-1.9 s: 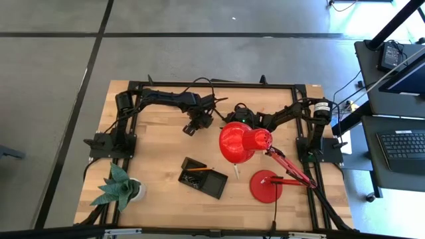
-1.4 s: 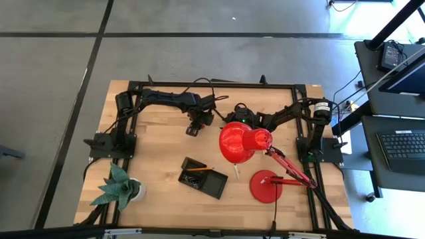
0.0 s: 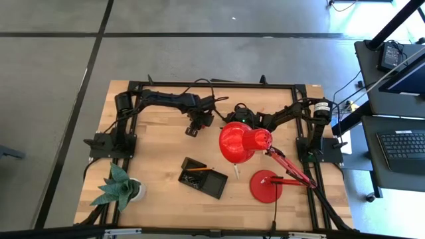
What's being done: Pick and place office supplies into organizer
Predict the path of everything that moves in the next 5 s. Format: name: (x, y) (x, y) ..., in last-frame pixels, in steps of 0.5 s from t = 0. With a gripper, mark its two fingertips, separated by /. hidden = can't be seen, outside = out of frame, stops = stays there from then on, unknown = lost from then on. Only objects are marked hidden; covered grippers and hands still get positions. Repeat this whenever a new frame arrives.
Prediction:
small red stapler: (203, 126) (200, 130) (197, 133) (194, 137) hidden hidden hidden hidden hidden hidden hidden
robot's left gripper: (201, 126)/(199, 130) (200, 127)/(199, 129) (200, 121)/(199, 124) (197, 137)/(196, 140) (191, 165)/(190, 168) (188, 183)/(187, 186) (190, 181)/(189, 184) (192, 177)/(191, 180) (192, 177)/(191, 181) (193, 176)/(191, 181) (190, 172)/(188, 177)

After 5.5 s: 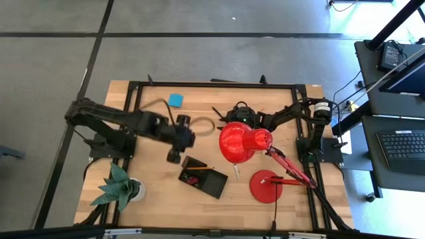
black pen: (221, 116) (221, 116) (221, 116) (221, 116) (221, 116) (221, 115) (216, 118) (207, 123) (198, 129) (193, 132) (193, 132)
robot's left gripper: (192, 139)/(191, 145) (196, 128)/(194, 133) (194, 125)/(192, 129) (193, 124)/(192, 128) (193, 124)/(192, 128) (193, 124)/(192, 128) (194, 118)/(193, 123) (195, 112)/(193, 118) (194, 111)/(192, 117) (191, 113)/(189, 120) (197, 128)/(195, 135)
robot's right gripper: (217, 128)/(219, 120) (221, 123)/(225, 117) (224, 123)/(229, 116) (227, 123)/(233, 117) (228, 124)/(232, 119) (230, 123)/(231, 121) (227, 123)/(228, 121) (216, 119)/(216, 118) (211, 120)/(211, 120) stops

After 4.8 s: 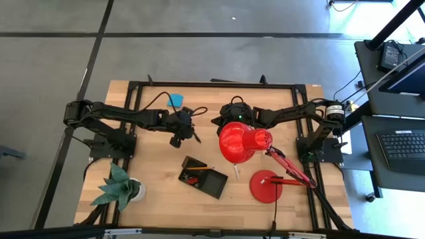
black pen: (193, 132) (193, 132) (193, 132) (193, 132) (193, 132) (193, 131) (194, 136) (193, 151) (193, 162) (198, 165) (199, 166)
robot's left gripper: (194, 125)/(192, 132) (198, 132)/(194, 138) (198, 136)/(194, 141) (195, 137)/(193, 141) (196, 140)/(195, 141) (198, 136)/(197, 137) (198, 132)/(198, 134) (196, 161)/(195, 162) (193, 163)/(191, 165) (202, 166)/(201, 167) (204, 170)/(203, 172)
robot's right gripper: (211, 121)/(211, 121) (216, 121)/(216, 121) (219, 124)/(219, 123) (219, 124)/(219, 123) (217, 121)/(218, 121) (222, 120)/(222, 120) stops

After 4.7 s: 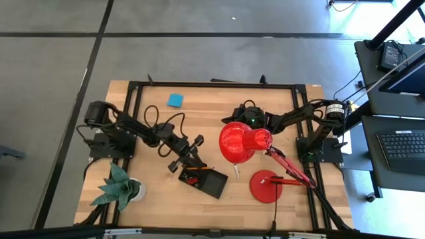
robot's left gripper: (203, 167)/(202, 168) (205, 170)/(204, 172) (207, 172)/(205, 173) (207, 171)/(205, 173) (204, 170)/(201, 173) (197, 160)/(193, 163) (198, 144)/(194, 147) (201, 128)/(198, 132) (201, 110)/(201, 114) (178, 102)/(178, 106) (176, 107)/(176, 112)

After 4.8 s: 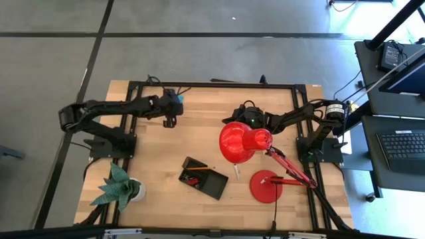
blue sticky note pad: (175, 100) (175, 100) (175, 100) (175, 99) (175, 99) (175, 99) (179, 99) (195, 111) (199, 154) (207, 163) (210, 161)
robot's left gripper: (178, 105)/(178, 109) (175, 105)/(174, 111) (173, 102)/(173, 108) (176, 102)/(175, 107) (175, 104)/(175, 106) (175, 106)/(175, 106) (178, 101)/(178, 101) (190, 113)/(190, 113) (194, 154)/(194, 155) (202, 171)/(202, 171) (202, 153)/(202, 153)
robot's right gripper: (222, 121)/(222, 120) (222, 121)/(223, 121) (222, 121)/(223, 121) (222, 121)/(223, 121) (223, 122)/(223, 121) (223, 122)/(223, 121) (223, 122)/(223, 121) (223, 122)/(223, 121) (223, 122)/(223, 122) (224, 123)/(224, 123) (220, 134)/(220, 133)

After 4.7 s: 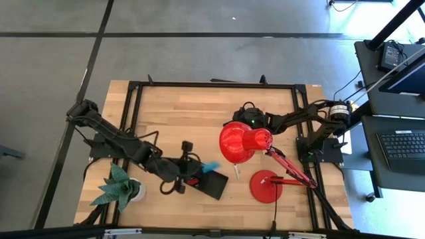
blue sticky note pad: (210, 167) (209, 158) (209, 149) (209, 143) (209, 142) (211, 143) (211, 143) (212, 148) (214, 157) (216, 167) (221, 185)
robot's left gripper: (204, 167)/(204, 167) (203, 148)/(203, 148) (203, 146)/(203, 147) (203, 146)/(203, 146) (204, 142)/(204, 143) (206, 145)/(206, 145) (206, 145)/(206, 145) (206, 147)/(206, 150) (196, 139)/(196, 144) (191, 129)/(191, 134) (187, 122)/(188, 126)
robot's right gripper: (223, 126)/(223, 125) (221, 139)/(221, 138) (221, 141)/(221, 140) (221, 142)/(221, 138) (221, 145)/(220, 138) (218, 145)/(218, 138) (217, 142)/(217, 141) (217, 142)/(217, 142) (219, 144)/(219, 144) (225, 165)/(225, 165) (229, 180)/(229, 180)

